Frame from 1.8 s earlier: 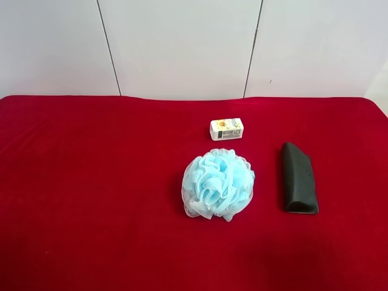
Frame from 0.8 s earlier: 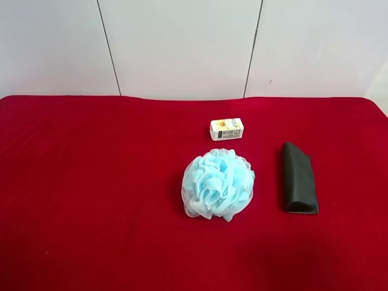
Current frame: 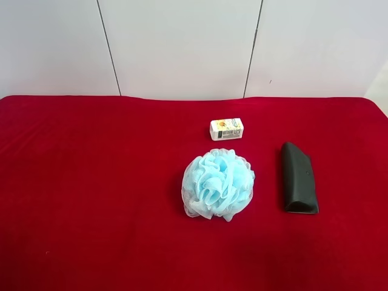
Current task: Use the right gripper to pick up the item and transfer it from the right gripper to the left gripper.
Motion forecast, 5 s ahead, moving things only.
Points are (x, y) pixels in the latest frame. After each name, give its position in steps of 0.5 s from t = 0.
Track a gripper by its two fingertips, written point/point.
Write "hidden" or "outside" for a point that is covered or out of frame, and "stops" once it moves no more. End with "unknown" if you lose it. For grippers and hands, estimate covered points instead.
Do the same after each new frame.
black glasses case: (299, 178) (299, 178) (299, 178) (299, 178) (299, 178) (299, 178) (299, 178) (298, 176) (292, 168) (264, 137) (207, 108)
right gripper: outside outside (328, 138)/(380, 145) (301, 158)/(358, 166) (289, 178)/(339, 186) (282, 197)/(328, 200) (284, 196)/(322, 196) (291, 194)/(315, 192) (286, 186)/(309, 183) (263, 160)/(283, 154) (215, 142)/(232, 134)

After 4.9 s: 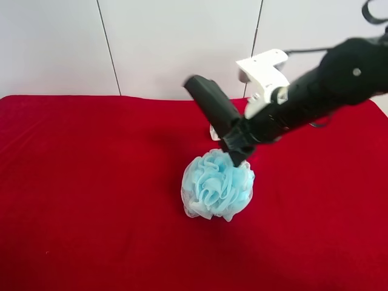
black glasses case: (218, 119) (173, 75) (164, 108) (147, 104) (115, 118) (116, 112) (139, 90) (123, 61) (115, 54) (116, 51) (118, 46)
left gripper: outside outside outside outside outside outside outside outside (41, 97)/(12, 103) (69, 74)/(44, 78) (112, 37)/(92, 41)
right gripper: (226, 150)/(242, 142) (183, 117)/(199, 109) (172, 143)/(187, 134) (160, 141)/(174, 132) (138, 148)/(153, 138) (138, 142)/(153, 132) (158, 118)/(172, 109) (142, 89)/(157, 82) (135, 82)/(149, 74) (134, 78)/(148, 71) (133, 74)/(147, 67)

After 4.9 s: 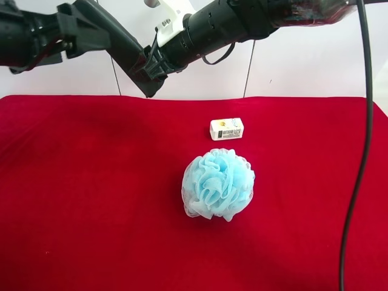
black glasses case: (118, 46) (114, 46) (100, 53) (97, 55) (96, 56) (91, 59) (89, 60) (89, 60) (90, 61) (93, 65) (96, 67)
left gripper: (110, 41)/(90, 44) (124, 21)/(105, 28) (119, 19)/(100, 27) (109, 20)/(97, 26) (104, 20)/(97, 24) (103, 22)/(97, 26) (103, 23)/(96, 27) (103, 24)/(96, 28) (104, 26)/(97, 29) (108, 31)/(100, 34) (110, 34)/(103, 37)
right gripper: (134, 75)/(149, 67) (126, 74)/(141, 67) (112, 81)/(127, 74) (106, 83)/(122, 76) (103, 84)/(119, 77) (95, 88)/(120, 79) (111, 92)/(143, 80) (167, 92)/(196, 76) (223, 102)/(249, 82) (282, 162)/(305, 142) (348, 206)/(387, 191)

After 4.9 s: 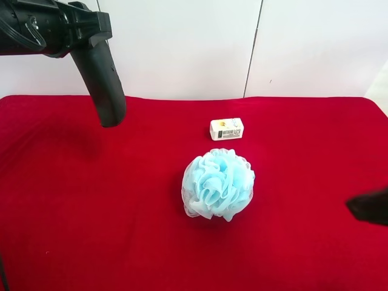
black glasses case: (96, 67) (96, 68) (94, 75) (92, 96) (91, 118) (95, 136) (95, 145) (114, 147) (130, 147) stops
left gripper: (110, 34)/(102, 37) (111, 35)/(103, 38) (110, 44)/(102, 46) (109, 66)/(99, 66) (110, 92)/(99, 89) (116, 112)/(103, 107) (119, 120)/(105, 115) (122, 123)/(102, 114) (124, 115)/(98, 105) (122, 96)/(96, 90) (102, 84)/(68, 79)

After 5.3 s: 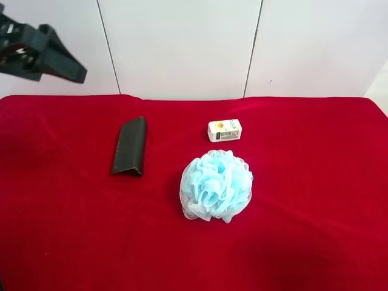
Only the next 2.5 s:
left gripper: (84, 78)/(42, 73) (35, 124)/(2, 118) outside outside outside outside

